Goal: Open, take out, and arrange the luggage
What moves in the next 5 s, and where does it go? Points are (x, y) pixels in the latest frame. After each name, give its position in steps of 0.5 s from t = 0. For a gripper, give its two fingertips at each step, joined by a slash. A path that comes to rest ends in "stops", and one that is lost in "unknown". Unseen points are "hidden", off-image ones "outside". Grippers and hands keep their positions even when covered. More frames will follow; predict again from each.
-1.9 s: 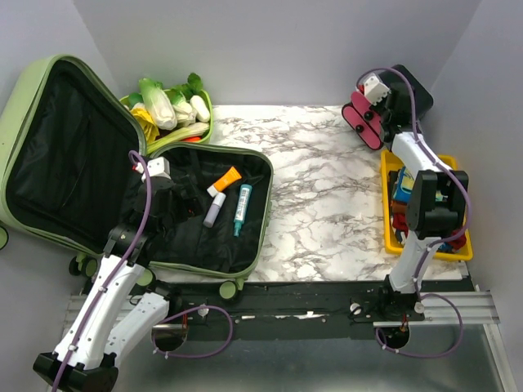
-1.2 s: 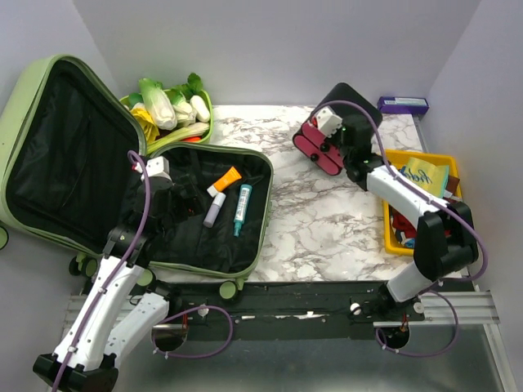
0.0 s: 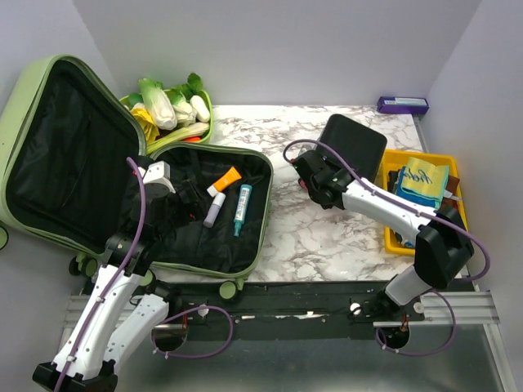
green suitcase: (133, 176) (133, 176) (133, 176) (133, 176) (141, 186) stops
black box with pink drawers: (345, 155) (336, 169) (336, 169) (336, 169) (337, 169) (339, 173) (339, 180) stops
orange tube with white cap: (225, 181) (225, 181) (225, 181) (225, 181) (235, 176) (235, 176) hidden hidden (235, 178) stops
teal tube: (242, 209) (242, 209) (242, 209) (242, 209) (257, 203) stops
lilac bottle: (214, 210) (214, 210) hidden hidden hidden hidden (230, 207) stops
robot's left gripper: (178, 208)/(205, 201) (178, 209)/(205, 201) (202, 210)/(226, 205) (260, 224)/(282, 226) (288, 213)/(310, 215) (281, 210)/(305, 213) (254, 188)/(279, 192) (230, 169)/(254, 178) (231, 165)/(251, 175) (233, 174)/(248, 181) (235, 175)/(243, 178)
robot's right gripper: (352, 174)/(355, 168) (339, 182)/(349, 167) (345, 145)/(372, 131) (342, 115)/(364, 108) (335, 129)/(353, 123) (340, 137)/(357, 132) (352, 140)/(377, 137) (388, 151)/(417, 160) (384, 173)/(411, 182) (385, 179)/(412, 187) (384, 183)/(412, 190)

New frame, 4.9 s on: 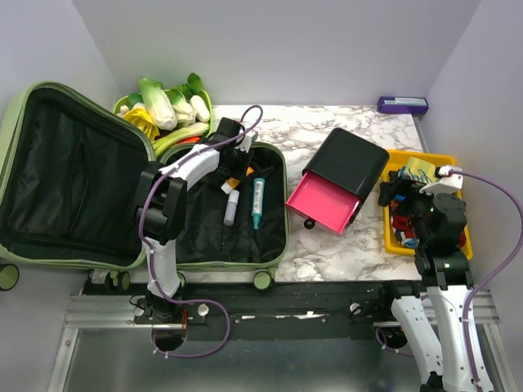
orange tube with white cap: (237, 179) (235, 172) (257, 156) (296, 176) (321, 189) (314, 207) (311, 211) (311, 211) (313, 206) (322, 192) hidden
robot's left gripper: (234, 175)/(244, 179) (233, 166)/(240, 169) (252, 153)/(259, 152) (298, 180)/(303, 178) (316, 183)/(320, 181) (307, 189)/(332, 178) (242, 180)/(270, 170) (190, 207)/(214, 192) (193, 206)/(219, 191) (191, 205)/(217, 190) (211, 201)/(238, 194)
robot's right gripper: (384, 183)/(412, 190) (384, 183)/(412, 191) (382, 184)/(410, 191) (377, 186)/(404, 192) (376, 188)/(402, 194) (373, 189)/(399, 193) (316, 224)/(334, 207) (290, 254)/(308, 236) (292, 240)/(316, 226) (302, 212)/(328, 203) (308, 193)/(336, 187)

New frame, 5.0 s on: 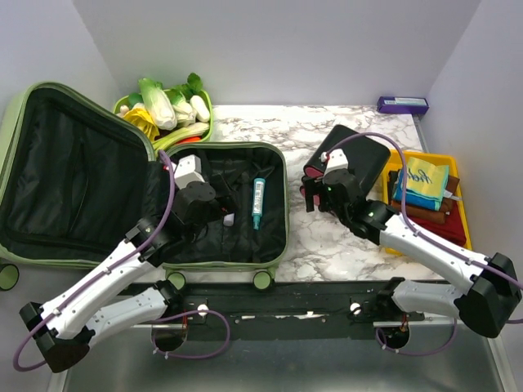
robot's left gripper: (210, 201)/(237, 194) (264, 201)/(290, 210) (311, 198)/(335, 210) (319, 202)/(340, 211) (318, 200)/(335, 207) (326, 196)/(333, 199) (327, 198)/(334, 201) (332, 220)/(340, 222) (328, 228)/(349, 234) (332, 210)/(360, 219) (209, 211)/(234, 200)
robot's right gripper: (308, 193)/(335, 187) (321, 195)/(348, 188) (359, 167)/(385, 177) (356, 166)/(379, 177) (356, 165)/(379, 176) (356, 164)/(379, 174) (357, 158)/(380, 168) (361, 154)/(383, 165) (361, 154)/(385, 165) (358, 142)/(384, 147) (257, 199)/(280, 188)

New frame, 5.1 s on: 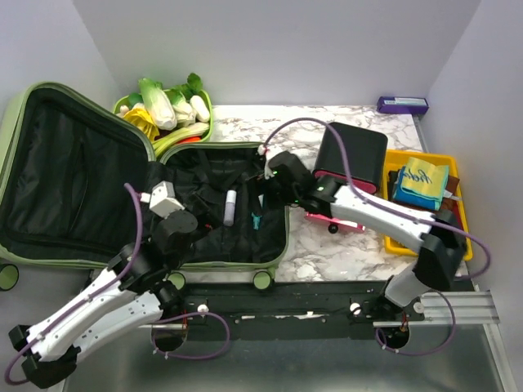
teal tube: (257, 203) (257, 203) (258, 203) (260, 187) (284, 176) (324, 198) (332, 203) (337, 207) stops
robot's left gripper: (199, 218)/(222, 206) (191, 225)/(216, 211) (191, 220)/(216, 207) (193, 218)/(218, 205) (194, 217)/(219, 204) (203, 211)/(229, 200) (211, 204)/(238, 195) (211, 202)/(238, 194) (212, 203)/(239, 194) (217, 200)/(244, 193) (219, 200)/(246, 193)
robot's right gripper: (249, 205)/(272, 195) (248, 198)/(266, 194) (253, 203)/(265, 200) (253, 191)/(258, 189) (281, 180)/(286, 175) (317, 199)/(321, 193) (328, 202)/(332, 196) (333, 205)/(338, 200) (336, 208)/(345, 199) (329, 200)/(341, 190) (313, 226)/(327, 220)

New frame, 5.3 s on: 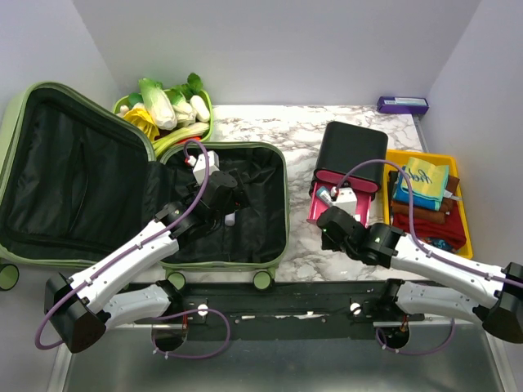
black box with pink drawers: (348, 175) (348, 173) (349, 171) (349, 169) (350, 165) (350, 161) stops
robot's left gripper: (219, 200)/(246, 192) (219, 200)/(246, 192) (217, 201)/(243, 193) (217, 201)/(243, 193) (216, 202)/(242, 194) (215, 203)/(242, 195) (213, 204)/(240, 196) (212, 204)/(239, 196) (210, 206)/(237, 198) stops
robot's right gripper: (323, 236)/(336, 235) (329, 237)/(343, 237) (331, 229)/(338, 230) (332, 217)/(340, 218) (334, 200)/(342, 202) (333, 188)/(347, 192) (328, 194)/(346, 198) (328, 200)/(343, 204) (329, 196)/(342, 200) (331, 192)/(342, 195) (334, 193)/(341, 196)

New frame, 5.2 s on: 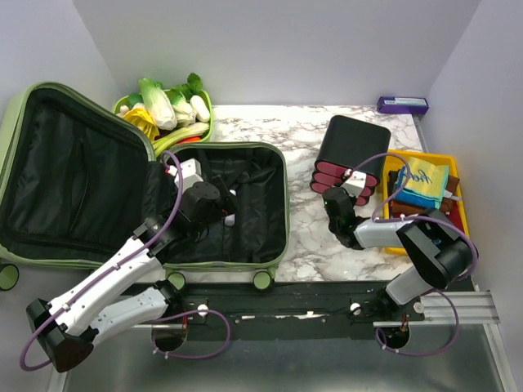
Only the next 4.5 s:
black box with pink drawers: (351, 159) (350, 163) (349, 167) (348, 171) stops
lilac bottle: (230, 208) (230, 208) (230, 208) (230, 208) (230, 208) (230, 208) (230, 208) (230, 207) (230, 195) (251, 190)
robot's left gripper: (208, 206)/(234, 197) (207, 207)/(234, 197) (207, 207)/(234, 197) (207, 207)/(234, 198) (209, 209)/(236, 201) (217, 210)/(243, 203) (223, 203)/(239, 201) (228, 204)/(237, 202) (227, 196)/(235, 194) (248, 179)/(255, 176)
robot's right gripper: (334, 194)/(341, 196) (332, 202)/(339, 205) (330, 215)/(338, 217) (329, 223)/(339, 226) (331, 213)/(356, 223) (336, 196)/(359, 201) (326, 199)/(350, 200) (328, 199)/(352, 199) (316, 208)/(339, 201) (278, 214)/(291, 203)

